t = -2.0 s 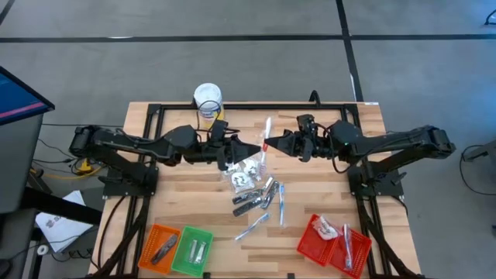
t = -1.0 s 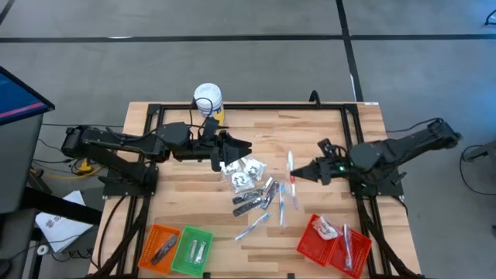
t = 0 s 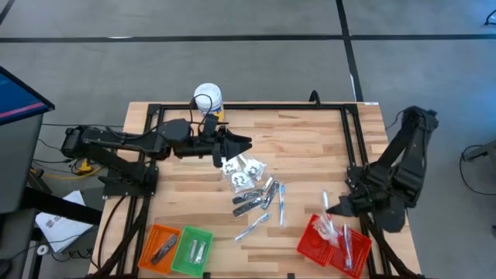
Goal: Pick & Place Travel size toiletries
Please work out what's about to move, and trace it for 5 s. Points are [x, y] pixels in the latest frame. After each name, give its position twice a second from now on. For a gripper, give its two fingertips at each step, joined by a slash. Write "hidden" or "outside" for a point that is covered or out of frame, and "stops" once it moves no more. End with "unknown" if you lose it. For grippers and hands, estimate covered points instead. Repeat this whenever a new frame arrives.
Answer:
wrapped red and white toothbrush: [329, 219] [346, 239] [353, 249] [346, 251] hidden hidden hidden hidden hidden hidden [345, 247]
robot's left gripper: [252, 139]/[252, 144] [252, 138]/[253, 143] [255, 142]/[256, 146] [256, 145]/[257, 150] [256, 148]/[257, 152] [256, 147]/[257, 152] [256, 147]/[257, 152] [256, 147]/[257, 152] [256, 147]/[257, 152] [255, 153]/[256, 158] [259, 177]/[261, 183]
robot's right gripper: [328, 210]/[328, 210] [344, 230]/[344, 230] [355, 239]/[355, 239] [350, 232]/[350, 232] [350, 236]/[350, 236] [346, 236]/[348, 236] [344, 237]/[355, 235] [340, 232]/[348, 230] [333, 212]/[333, 212] [318, 204]/[318, 204] [299, 195]/[299, 195]

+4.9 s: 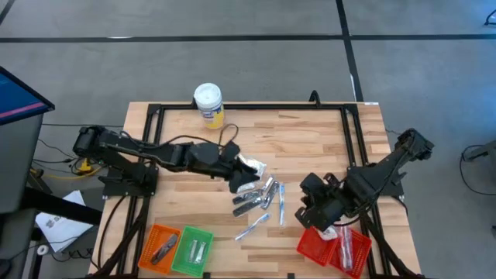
clear bag of cotton swabs: [253, 168] [253, 168] [253, 168] [253, 168] [253, 168] [254, 169] [256, 169] [256, 170] [257, 171] [258, 165] [257, 127]
robot's left gripper: [257, 172]/[260, 178] [258, 182]/[262, 188] [245, 172]/[248, 174] [239, 160]/[245, 161] [244, 160]/[254, 162] [249, 159]/[258, 160] [248, 158]/[258, 159] [251, 159]/[260, 161] [254, 165]/[261, 166] [259, 167]/[260, 168] [257, 128]/[258, 128]
robot's right gripper: [302, 198]/[302, 198] [301, 182]/[301, 182] [308, 193]/[308, 193] [311, 176]/[311, 176] [307, 178]/[306, 175] [307, 179]/[304, 171] [308, 180]/[304, 172] [307, 179]/[304, 171] [307, 179]/[304, 171] [307, 179]/[304, 171] [306, 174]/[303, 166]

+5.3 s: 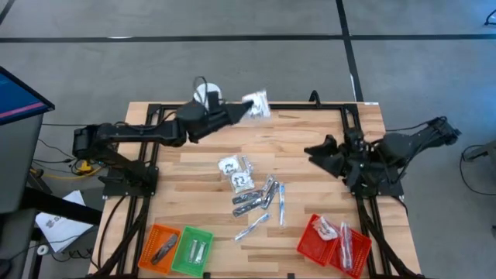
clear bag of cotton swabs: [257, 105] [259, 99] [267, 109] [272, 113] [274, 113] [274, 113] [275, 112] [276, 111] [297, 138] [316, 166] [323, 195]
robot's left gripper: [253, 103]/[254, 102] [242, 82]/[242, 82] [262, 105]/[262, 106] [267, 109]/[267, 110] [268, 109]/[268, 109] [269, 108]/[269, 109] [269, 109]/[269, 109] [270, 109]/[270, 111] [273, 110]/[272, 116] [271, 116]/[271, 122] [272, 142]/[269, 149]
robot's right gripper: [309, 158]/[304, 150] [304, 137]/[304, 125] [283, 144]/[284, 130] [282, 141]/[283, 128] [279, 133]/[280, 121] [279, 130]/[280, 123] [279, 128]/[280, 125] [285, 124]/[285, 124] [308, 122]/[308, 122] [320, 173]/[320, 173] [338, 245]/[338, 245]

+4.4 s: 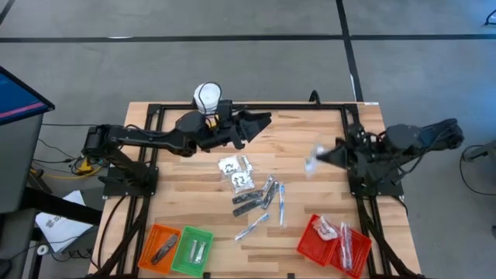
clear bag of cotton swabs: [315, 160] [322, 189] [329, 219] [336, 248] [331, 241] [327, 235] [327, 234] [328, 239] [328, 240] [328, 237] [328, 235]
robot's left gripper: [272, 114]/[272, 120] [272, 135]/[269, 142] [272, 152]/[269, 158] [272, 159]/[269, 166] [271, 165]/[268, 172] stops
robot's right gripper: [317, 159]/[317, 159] [336, 233]/[336, 233] [341, 264]/[341, 264] [336, 251]/[336, 251] [330, 240]/[330, 240] [330, 238]/[330, 238] [329, 234]/[329, 234] [328, 245]/[328, 245] [330, 235]/[330, 235] [327, 229]/[327, 229] [328, 230]/[328, 230]

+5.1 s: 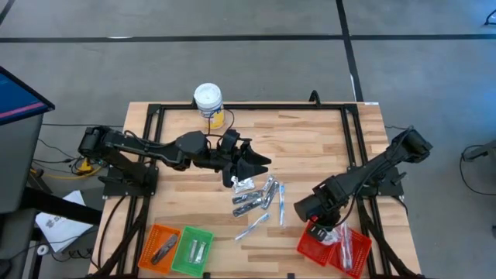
robot's left gripper: [271, 163]/[268, 170] [271, 163]/[268, 170] [271, 163]/[268, 170] [271, 165]/[268, 173] [257, 184]/[258, 191] [244, 187]/[247, 192] [234, 196]/[236, 197] [239, 202]/[239, 202] [239, 194]/[239, 194] [242, 186]/[242, 186] [242, 195]/[242, 195]
robot's right gripper: [329, 231]/[329, 231] [329, 233]/[330, 231] [324, 231]/[327, 227] [291, 220]/[293, 215] [281, 222]/[281, 217] [268, 210]/[268, 206] [260, 206]/[260, 206] [269, 186]/[268, 186] [270, 185]/[270, 185] [268, 185]/[268, 185] [269, 195]/[268, 188]

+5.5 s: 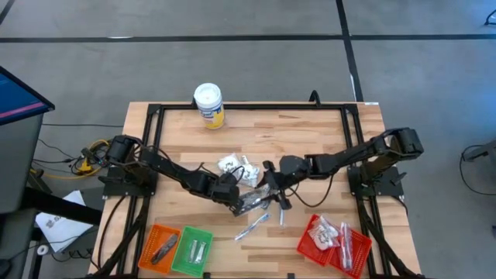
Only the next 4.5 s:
robot's left gripper: [234, 198]/[234, 198] [233, 199]/[233, 199] [233, 201]/[233, 201] [240, 190]/[240, 190] [239, 197]/[239, 197] [238, 200]/[238, 200] [237, 203]/[237, 203] [240, 201]/[240, 201] [242, 197]/[242, 197] [241, 196]/[241, 196]

